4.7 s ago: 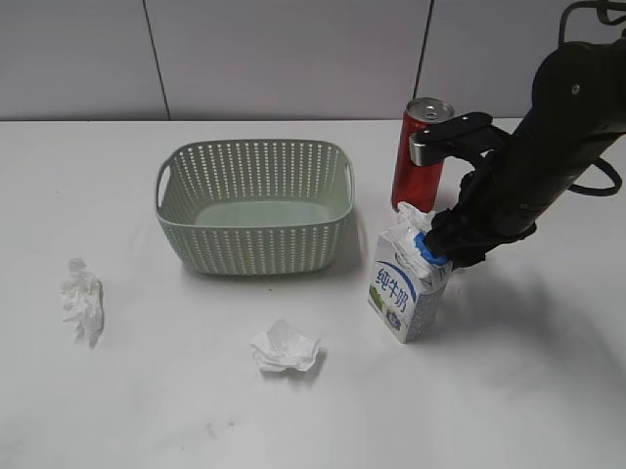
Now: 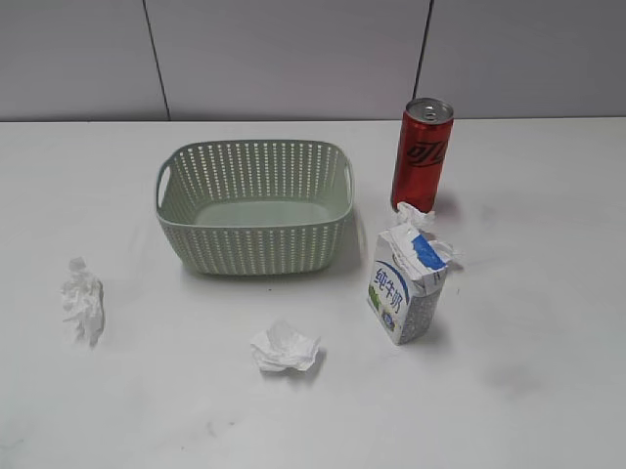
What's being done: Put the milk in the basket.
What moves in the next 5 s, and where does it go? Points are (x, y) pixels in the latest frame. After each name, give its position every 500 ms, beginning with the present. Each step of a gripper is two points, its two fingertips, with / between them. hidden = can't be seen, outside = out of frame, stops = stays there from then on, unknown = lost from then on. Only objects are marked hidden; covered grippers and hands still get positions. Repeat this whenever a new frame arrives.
white and blue milk carton: (408, 283) (408, 283) (408, 283) (408, 283) (408, 283) (408, 283) (408, 283) (411, 284) (416, 286) (417, 259) (411, 196)
robot's right gripper: outside outside (550, 164)/(613, 142) (478, 199)/(536, 178) (444, 217)/(499, 200) (405, 255)/(455, 236) (390, 274)/(437, 255) (386, 299)/(431, 280) (393, 294)/(421, 282) (397, 283)/(425, 271) (400, 240)/(429, 228)

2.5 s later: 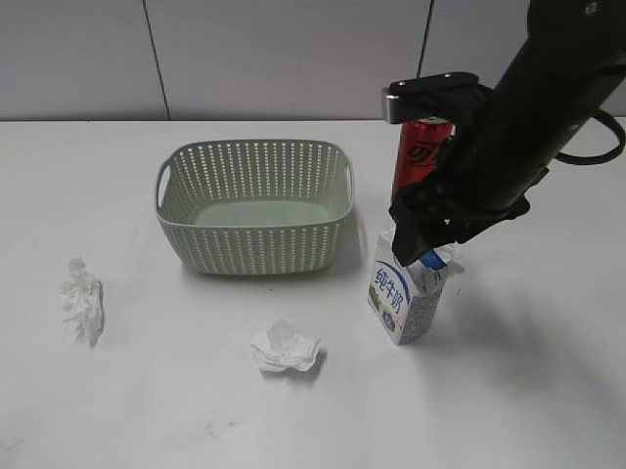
white and blue milk carton: (408, 283) (408, 283) (411, 284) (417, 286) (417, 257) (410, 193) (404, 130) (350, 148) (307, 167) (301, 176) (294, 185)
robot's right gripper: (404, 256)/(454, 236) (390, 276)/(437, 257) (386, 299)/(431, 280) (393, 294)/(421, 282) (397, 281)/(425, 269) (400, 236)/(428, 224) (375, 132)/(407, 123) (307, 119)/(336, 111) (286, 179)/(310, 165) (282, 205)/(304, 191) (268, 206)/(307, 183)

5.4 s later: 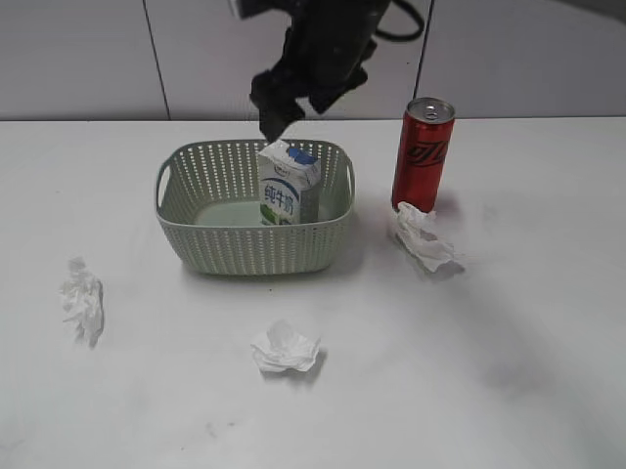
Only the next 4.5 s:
robot's right gripper: (270, 137)/(314, 111) outside (529, 72)/(597, 52) outside outside outside outside outside outside outside

